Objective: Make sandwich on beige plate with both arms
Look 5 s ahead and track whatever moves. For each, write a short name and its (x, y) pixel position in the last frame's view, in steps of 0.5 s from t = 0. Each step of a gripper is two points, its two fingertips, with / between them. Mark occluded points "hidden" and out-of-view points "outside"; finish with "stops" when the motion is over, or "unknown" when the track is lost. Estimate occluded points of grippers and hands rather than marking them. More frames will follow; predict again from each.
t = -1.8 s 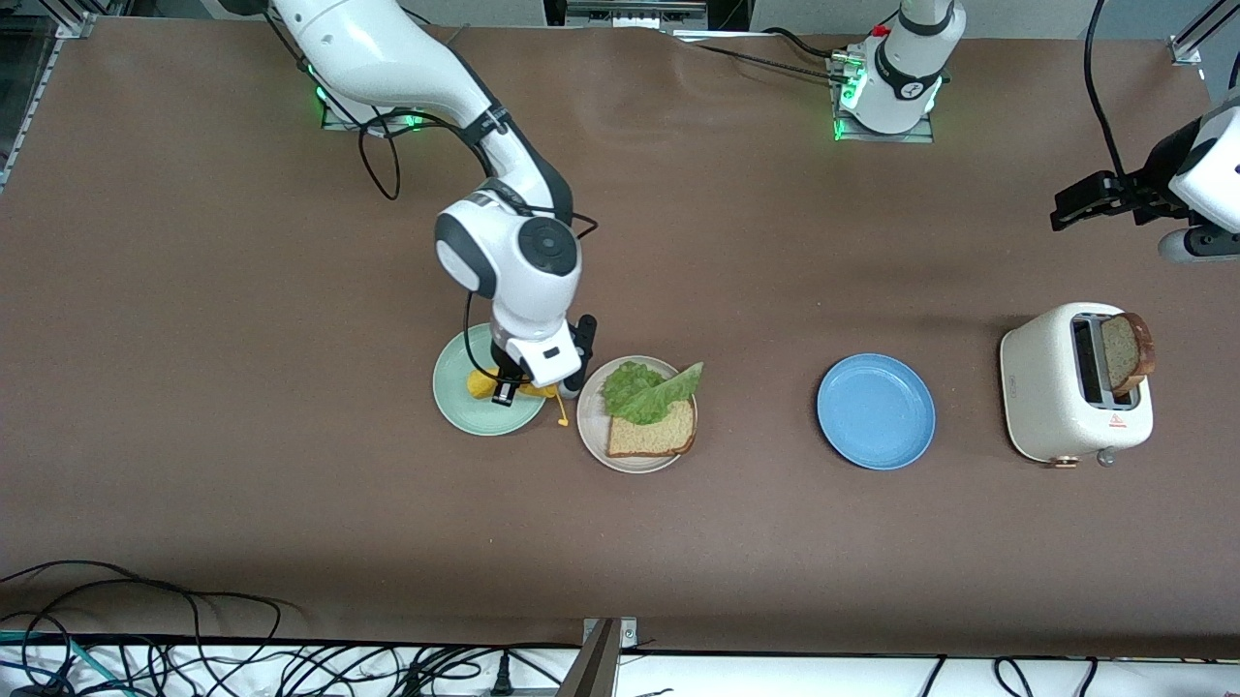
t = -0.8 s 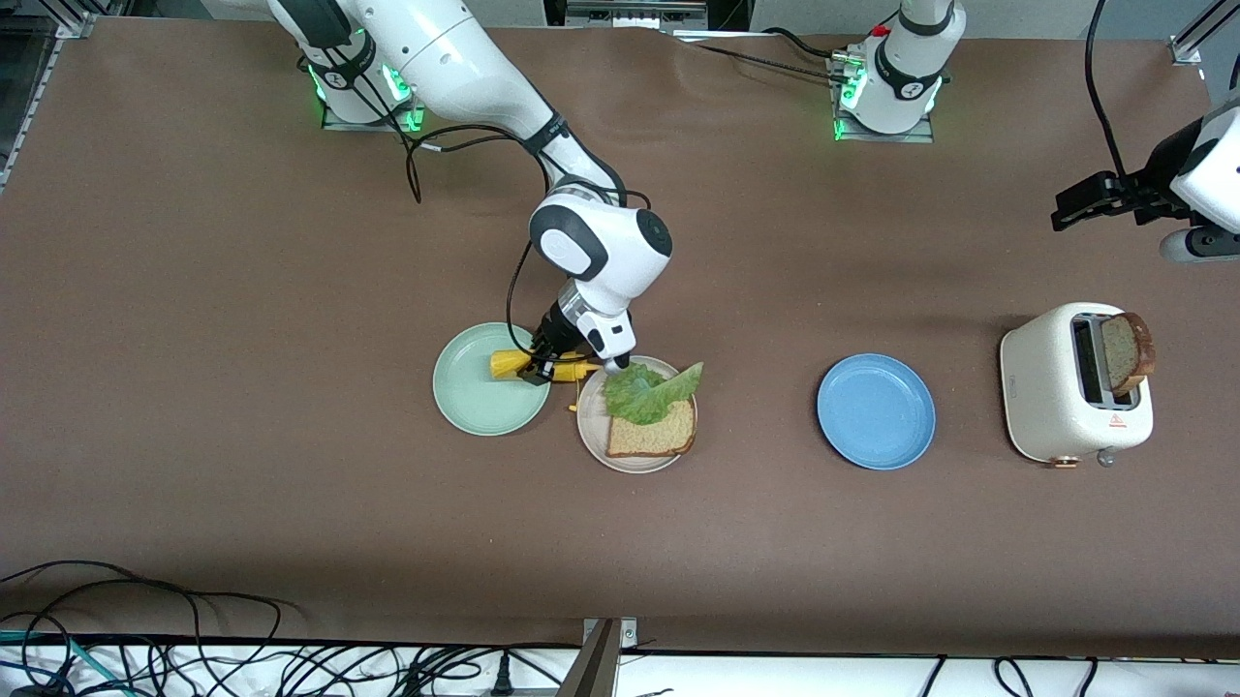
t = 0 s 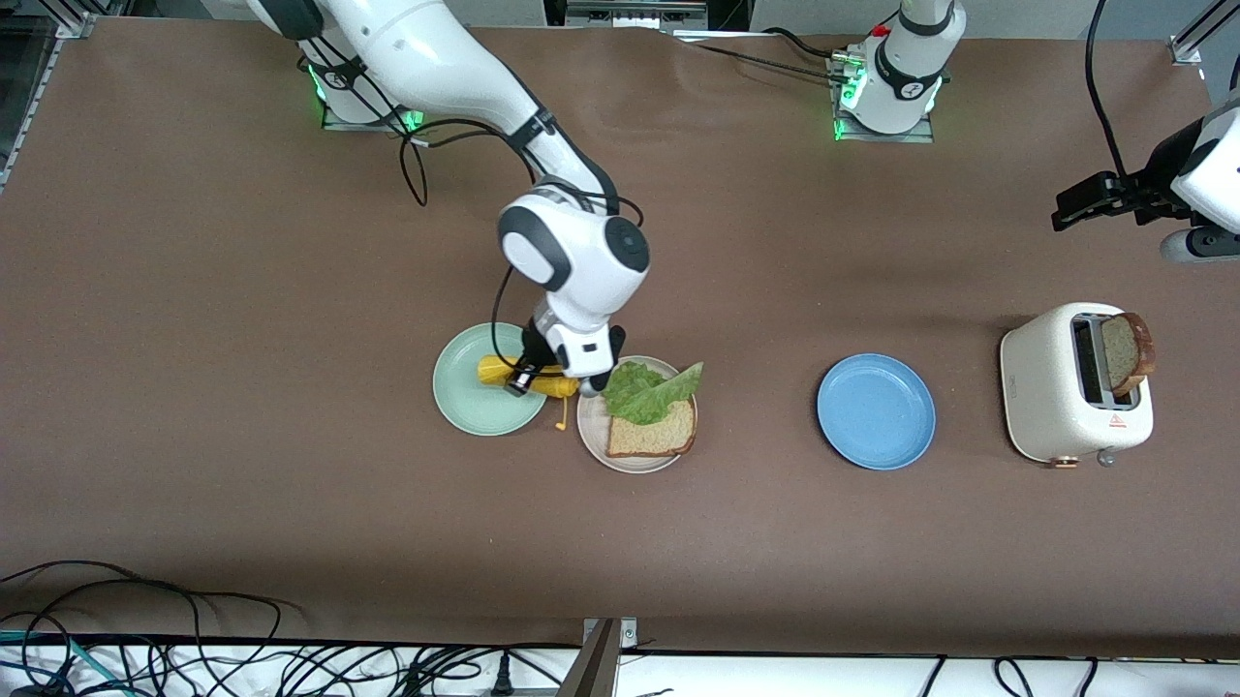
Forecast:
yellow mustard bottle: (525, 378) (450, 393) (313, 373) (283, 352) (296, 330) (304, 327) (310, 327) stops
robot's left gripper: (1057, 222)/(1134, 217) (1058, 222)/(1135, 217) (1061, 222)/(1136, 216) (1062, 222)/(1138, 216) (1115, 221)/(1191, 209) (1125, 220)/(1203, 207) (1115, 219)/(1193, 209) (1120, 227)/(1199, 215) (1132, 262)/(1210, 246) (1157, 266)/(1235, 257) (1126, 299)/(1190, 296)
robot's right gripper: (510, 387)/(513, 380) (414, 391)/(421, 383) (320, 371)/(325, 363) (305, 357)/(308, 348) (323, 340)/(325, 331) (334, 335)/(337, 327) (339, 336)/(341, 328) (337, 341)/(342, 323) (318, 354)/(334, 307) (275, 342)/(291, 295) (192, 337)/(213, 286)

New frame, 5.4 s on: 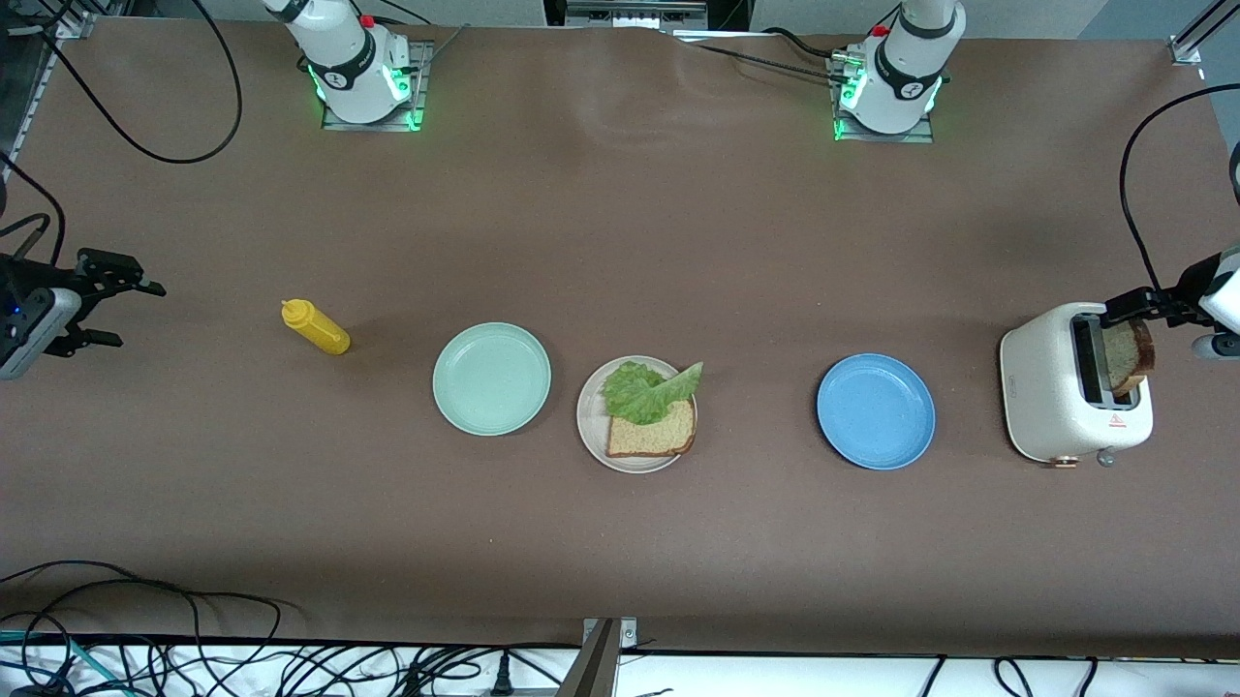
bread slice: (1122, 352) (1122, 352) (1128, 352) (1127, 337) (1040, 323) (899, 337) (751, 356) (660, 377) (629, 398) (638, 406) (675, 410)
robot's left gripper: (1105, 322)/(1166, 321) (1104, 339)/(1158, 341) (1126, 342)/(1136, 343) (1170, 302)/(1179, 303) (1082, 288)/(1088, 289) (907, 314)/(911, 316) (764, 342)/(766, 343) (675, 361)/(678, 362) (639, 383)/(643, 384) (661, 401)/(674, 402) (677, 406)/(708, 405)
robot's right gripper: (123, 338)/(162, 292) (124, 306)/(188, 291) (112, 287)/(182, 296) (98, 283)/(167, 298) stops

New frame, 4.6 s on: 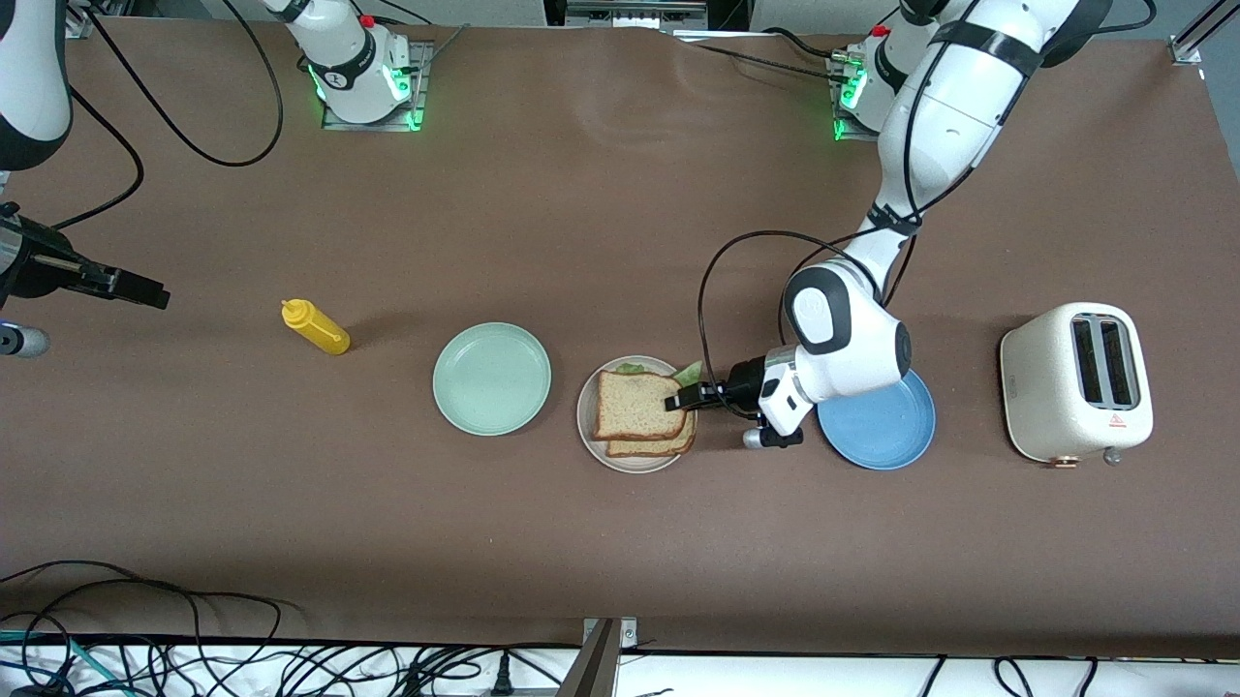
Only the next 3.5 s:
bread slice: (639, 407) (678, 410) (683, 405) (688, 399) stops
beige plate: (637, 414) (663, 416) (673, 411) (682, 406) stops
bread slice: (651, 426) (676, 428) (684, 424) (691, 420) stops
green lettuce leaf: (647, 391) (672, 393) (688, 391) (704, 390) stops
robot's left gripper: (665, 404)/(681, 404) (681, 408)/(712, 407) (703, 419)/(735, 421) (807, 434)/(849, 443) (918, 353)/(975, 374) (1037, 249)/(1113, 269) (1096, 177)/(1182, 188) (1092, 182)/(1176, 181)

